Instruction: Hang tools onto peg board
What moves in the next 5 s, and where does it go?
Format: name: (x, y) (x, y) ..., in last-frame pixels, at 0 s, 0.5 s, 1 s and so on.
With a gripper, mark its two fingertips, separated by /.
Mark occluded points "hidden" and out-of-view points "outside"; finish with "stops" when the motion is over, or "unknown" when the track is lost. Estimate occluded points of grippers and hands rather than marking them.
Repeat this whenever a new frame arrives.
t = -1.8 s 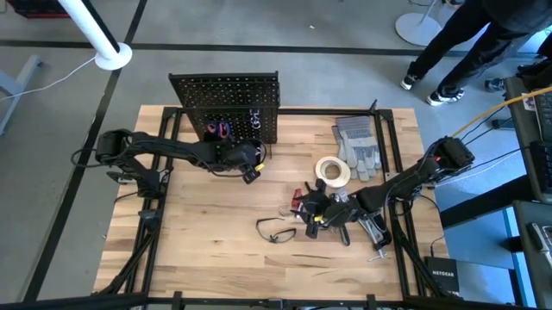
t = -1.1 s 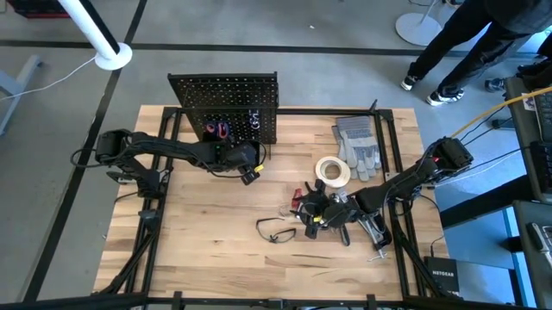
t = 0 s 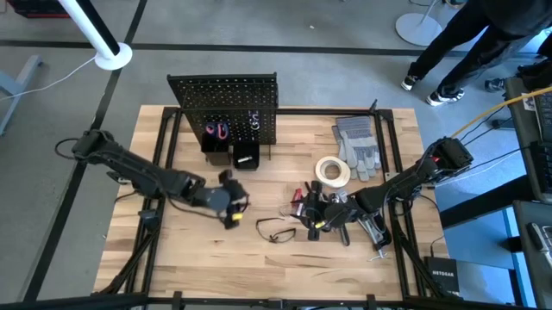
metal peg hook: (296, 214) (296, 214) (296, 214) (296, 214) (296, 214) (296, 214) (285, 204) (270, 195) (254, 171) (244, 155) (245, 155)
robot's left gripper: (250, 197)/(252, 204) (250, 201)/(251, 207) (250, 200)/(251, 206) (248, 198)/(249, 205) (252, 195)/(253, 201) (252, 195)/(253, 201) (255, 193)/(255, 200) (255, 194)/(256, 200) (247, 211)/(248, 218) (244, 215)/(245, 222) (244, 215)/(245, 221)
robot's right gripper: (290, 214)/(291, 203) (298, 225)/(296, 209) (302, 216)/(297, 204) (300, 218)/(296, 206) (300, 216)/(296, 206) (298, 214)/(296, 209) (290, 204)/(290, 199) (274, 201)/(274, 195) (261, 166)/(262, 161) (245, 157)/(246, 152) (247, 162)/(250, 153)

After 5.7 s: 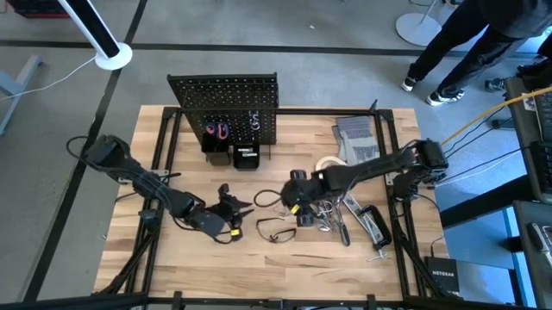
metal peg hook: (281, 208) (281, 208) (281, 208) (275, 200) (261, 179) (251, 165) (247, 161) stops
robot's right gripper: (289, 209)/(288, 198) (287, 206)/(289, 198) (285, 209)/(286, 202) (282, 206)/(282, 205) (262, 179)/(262, 179) (250, 150)/(251, 150) (248, 152)/(249, 151) (250, 160)/(254, 152) (296, 197)/(297, 187) (325, 214)/(325, 205) (326, 215)/(326, 206)

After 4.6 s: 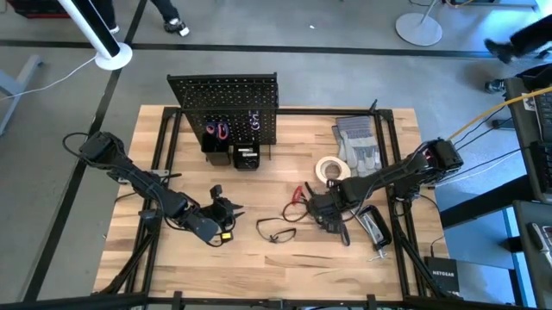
robot's right gripper: (328, 216)/(329, 207) (327, 214)/(327, 205) (327, 209)/(327, 208) (285, 194)/(285, 194) (256, 161)/(256, 160) (246, 158)/(247, 157) (249, 159)/(250, 159) (251, 163)/(253, 155) (298, 195)/(298, 186) (325, 202)/(325, 194) (321, 200)/(321, 193)

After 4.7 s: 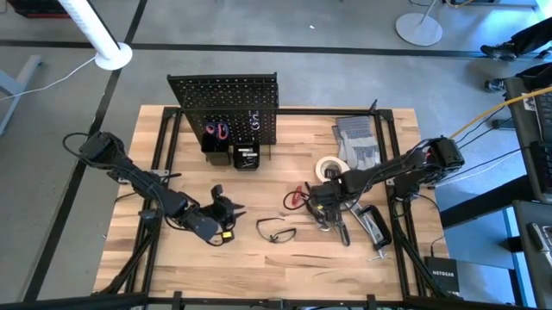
robot's right gripper: (325, 201)/(325, 193) (321, 200)/(321, 193) (323, 196)/(323, 195) (313, 193)/(313, 193) (273, 181)/(273, 181) (250, 164)/(250, 164) (249, 160)/(249, 160) (249, 164)/(250, 160) (278, 184)/(279, 177) (311, 212)/(311, 205) (317, 231)/(317, 224)

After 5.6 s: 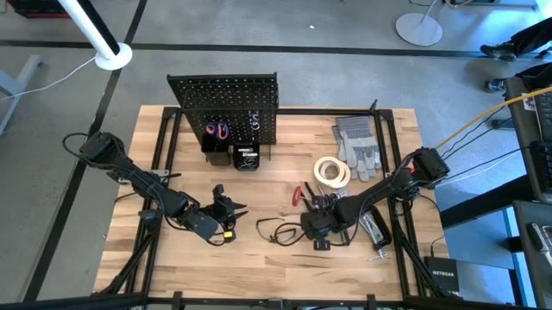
red-handled tool: (298, 196) (298, 196) (296, 197) (295, 198) (282, 205) stops
black-handled pliers: (314, 212) (313, 207) (312, 204) (311, 204) (303, 209) stops
robot's left gripper: (247, 207)/(248, 211) (247, 207)/(248, 211) (247, 207)/(248, 211) (247, 207)/(248, 211) (247, 207)/(248, 211) (247, 207)/(248, 211) (247, 207)/(248, 211) (247, 207)/(248, 211) (247, 207)/(248, 211) (250, 207)/(251, 212) (261, 218)/(262, 222)
robot's right gripper: (310, 228)/(310, 222) (311, 223)/(311, 216) (313, 222)/(313, 218) (310, 219)/(310, 219) (297, 224)/(297, 224) (302, 226)/(302, 225) (301, 230)/(301, 223) (302, 227)/(302, 227) (300, 227)/(300, 227) (295, 223)/(295, 223) (303, 233)/(303, 233)

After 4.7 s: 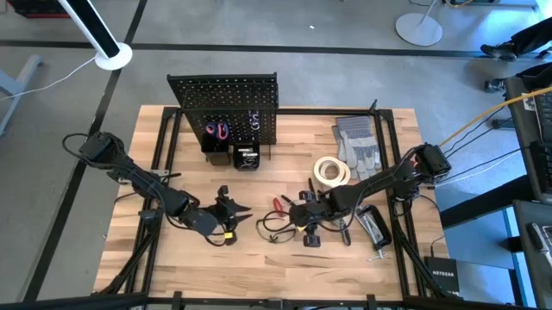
safety glasses: (276, 231) (276, 231) (276, 231) (253, 229) (246, 233) stops
red-handled tool: (279, 207) (279, 207) (279, 207) (275, 197) stops
robot's left gripper: (252, 211)/(252, 215) (272, 227)/(272, 232) (272, 236)/(272, 240) (253, 221)/(253, 225) (274, 225)/(274, 229) (296, 236)/(296, 240) (303, 232)/(303, 236) (305, 228)/(305, 235) (299, 234)/(299, 234) (287, 242)/(287, 242) (282, 238)/(282, 238)
robot's right gripper: (297, 226)/(296, 226) (306, 236)/(306, 235) (307, 230)/(307, 229) (304, 226)/(305, 225) (309, 241)/(309, 240) (318, 251)/(319, 249) (320, 245)/(321, 244) stops

